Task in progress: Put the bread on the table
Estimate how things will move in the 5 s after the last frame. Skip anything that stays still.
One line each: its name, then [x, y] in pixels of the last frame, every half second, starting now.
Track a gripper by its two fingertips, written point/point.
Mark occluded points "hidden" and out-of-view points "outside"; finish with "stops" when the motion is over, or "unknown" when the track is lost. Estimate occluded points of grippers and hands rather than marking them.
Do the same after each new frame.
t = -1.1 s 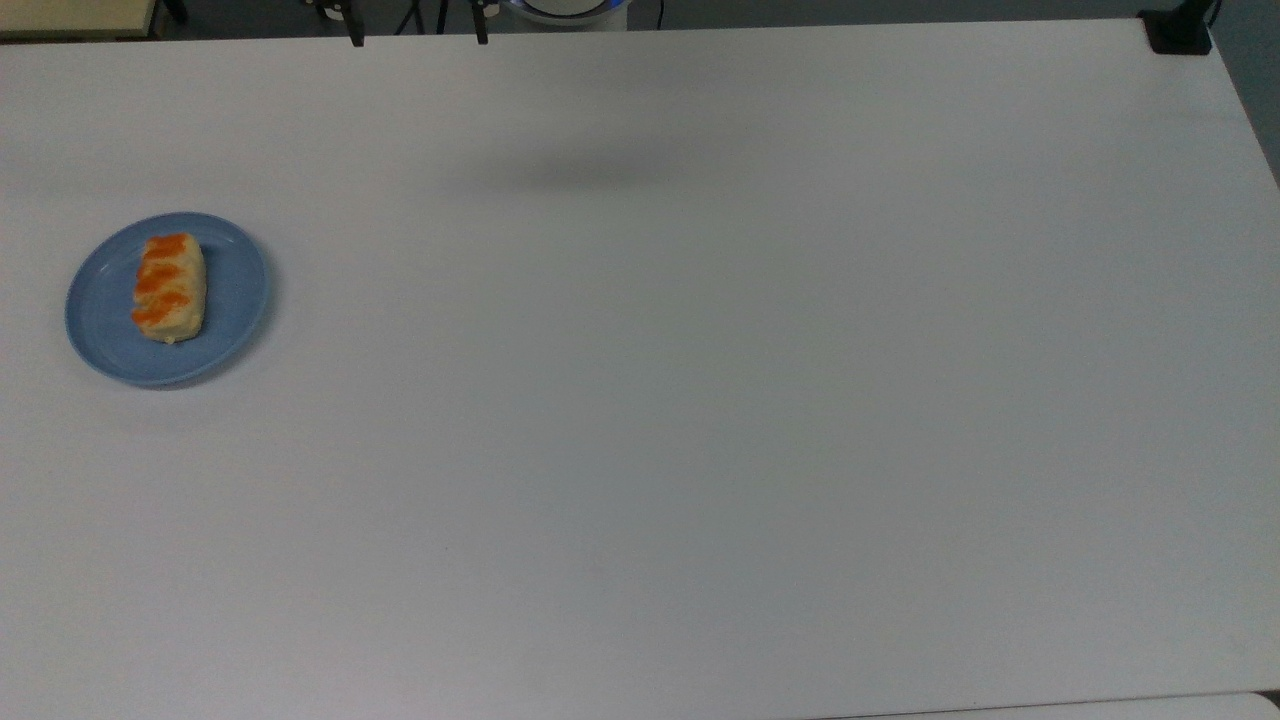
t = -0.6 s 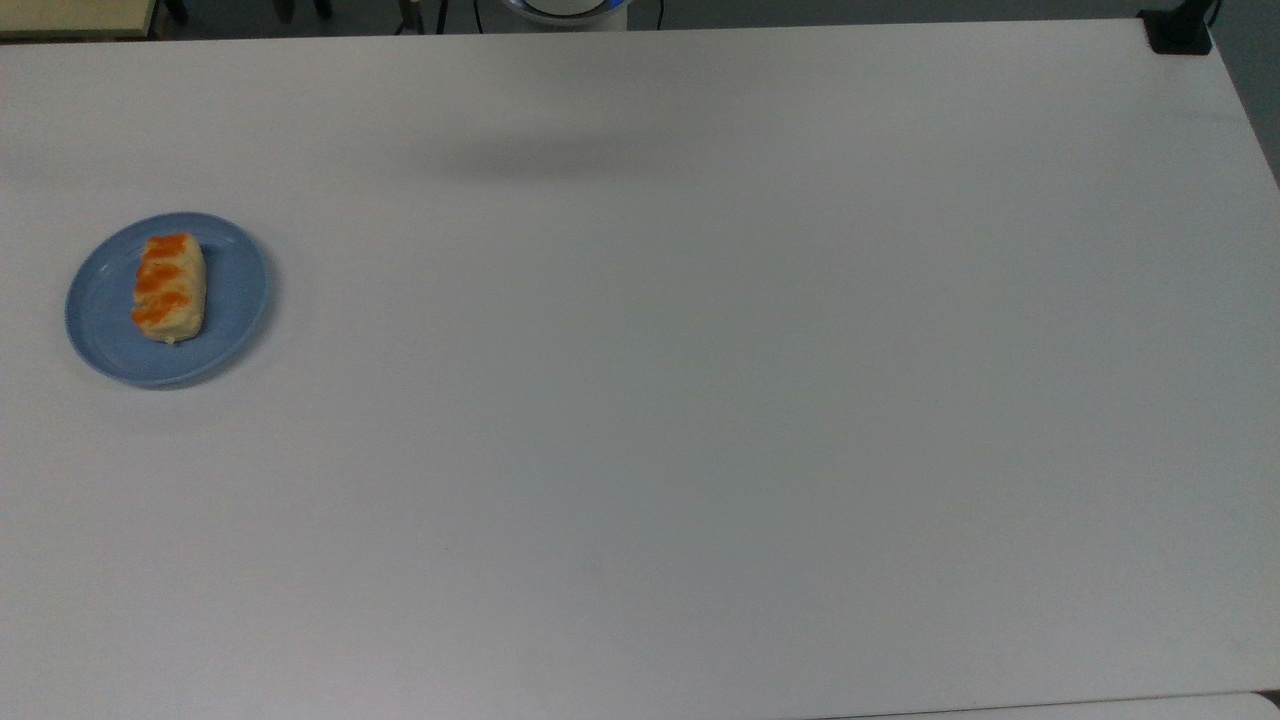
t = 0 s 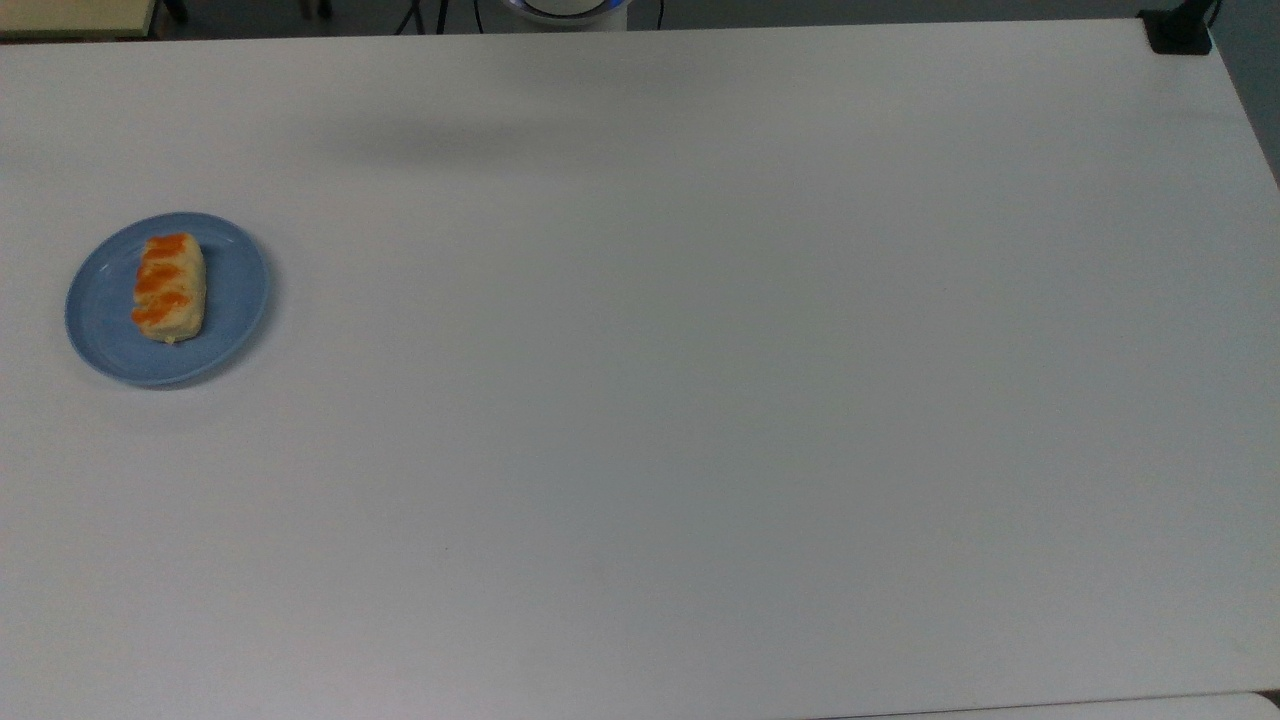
bread loaf with orange stripes: [170, 288] [170, 288] [170, 288] [170, 289] [161, 281] [111, 204] [104, 159] [117, 152] stops
gripper: outside/[305, 13] [76, 55]/[185, 83] [98, 174]/[193, 196] [126, 254]/[211, 275] [153, 277]/[189, 287] [82, 181]/[122, 192] [77, 142]/[117, 151] [97, 141]/[137, 148] [60, 118]/[144, 135] [60, 86]/[136, 108] outside/[172, 23]

